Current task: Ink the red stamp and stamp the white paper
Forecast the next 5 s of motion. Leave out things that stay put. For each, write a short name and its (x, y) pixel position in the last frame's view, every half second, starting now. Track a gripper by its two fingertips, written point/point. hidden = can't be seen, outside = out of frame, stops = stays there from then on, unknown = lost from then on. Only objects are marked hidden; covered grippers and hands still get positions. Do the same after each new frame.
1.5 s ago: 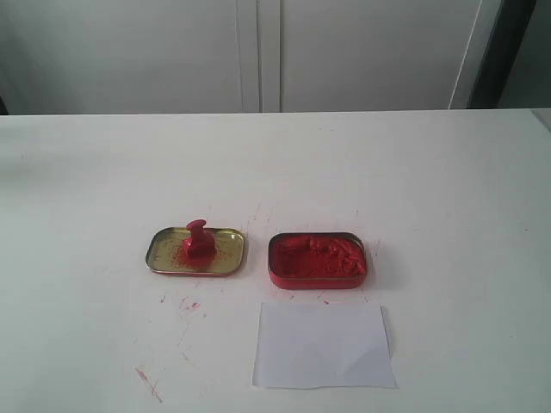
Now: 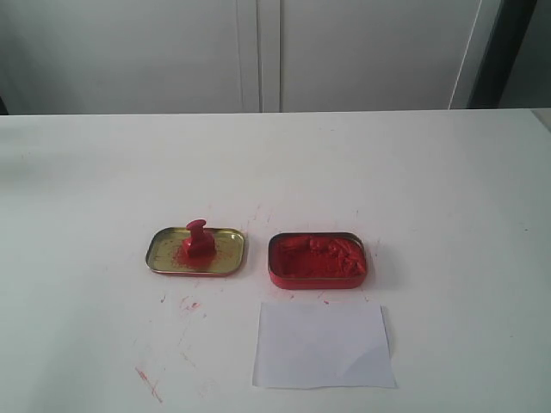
robot's left gripper: outside outside outside outside outside (74, 194)/(77, 195) (156, 193)/(158, 194) (186, 205)/(188, 206) (193, 206)/(200, 215) (191, 210)/(203, 225) (195, 230)/(206, 245)

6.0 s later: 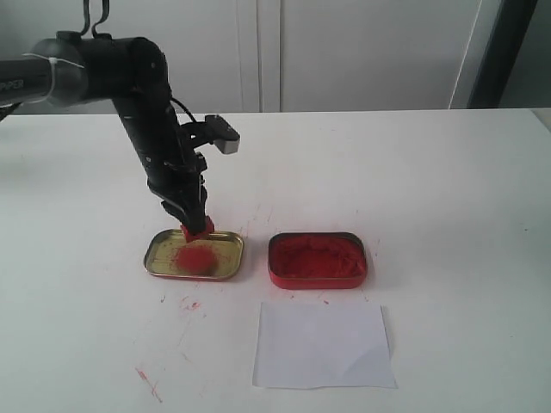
red stamp: (196, 225) (240, 230) (285, 235) (304, 241) (308, 246) (310, 246) (313, 246) (319, 247) (320, 247) (321, 248) (311, 255)
robot's left gripper: (194, 220)/(204, 232) (240, 200)/(250, 214) (297, 218)/(307, 233) (296, 237)/(306, 253) (302, 239)/(313, 255) (306, 241)/(317, 257) (308, 238)/(319, 253) (315, 241)/(326, 257) (319, 237)/(331, 252) (317, 242)/(330, 256) (307, 251)/(319, 265)

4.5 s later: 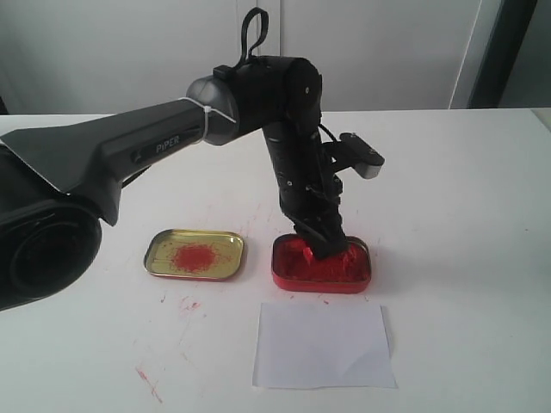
red stamp: (321, 248) (311, 255) (312, 256) (310, 255) (320, 244) (315, 249) (316, 239) (302, 246) (290, 298) (301, 325) (309, 327)
red ink paste tin: (321, 263) (321, 263) (321, 263) (320, 263) (328, 252) (318, 255) stops
robot's left gripper: (317, 242)/(330, 256) (307, 251)/(319, 265) (306, 257)/(319, 271) (306, 254)/(318, 268) (316, 233)/(327, 249) (305, 239)/(315, 257) (310, 228)/(319, 248) (304, 222)/(316, 239) (286, 277)/(300, 295) (292, 332)/(304, 356) (311, 313)/(326, 336)

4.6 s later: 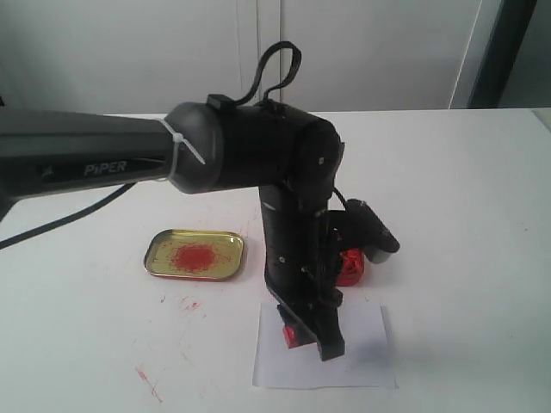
red stamp: (304, 329) (310, 327) (314, 328) (313, 331) (312, 336) (309, 341) (309, 337) (294, 321) (268, 301) (245, 289) (236, 304)
robot's left gripper: (299, 320)/(312, 344) (305, 325)/(320, 347) (308, 321)/(325, 341) (312, 324)/(328, 343) (307, 341)/(323, 360) (309, 335)/(324, 354) (305, 326)/(322, 345) (304, 322)/(321, 341) (284, 274)/(302, 290) (237, 280)/(256, 289) (232, 305)/(250, 307)

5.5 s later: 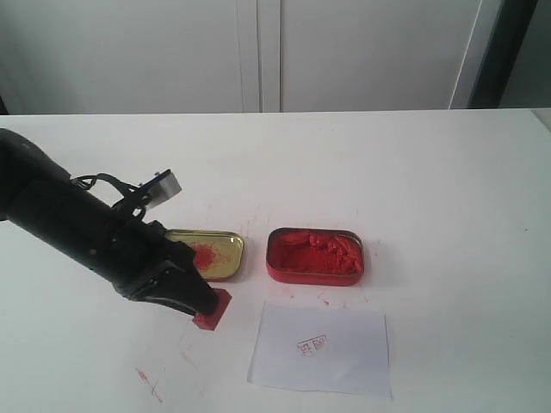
red stamp: (204, 305) (168, 298) (170, 313) (166, 312) (165, 316) (167, 321) (169, 323) (163, 321) (156, 320) stops
robot's left gripper: (202, 312)/(218, 308) (167, 305)/(181, 300) (169, 322)/(183, 315) (164, 319)/(179, 313) (163, 322)/(178, 316) (165, 324)/(181, 316) (160, 321)/(188, 308) (147, 314)/(177, 305) (137, 311)/(168, 305) (138, 292)/(168, 286) (164, 255)/(166, 254)

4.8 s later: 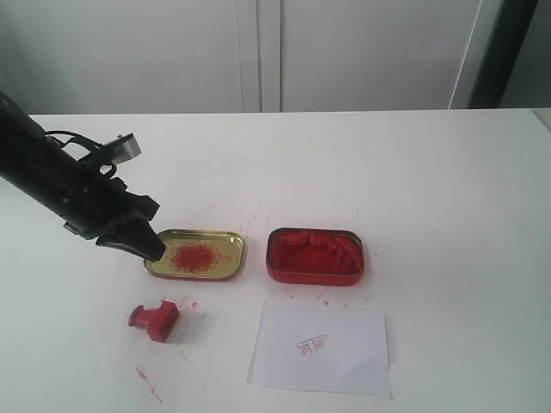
robot's left gripper: (161, 257)/(163, 257) (187, 240)/(189, 239) (154, 231)/(156, 230) (95, 253)/(98, 252) (33, 260)/(36, 260) (6, 252)/(9, 252) outside outside outside outside outside

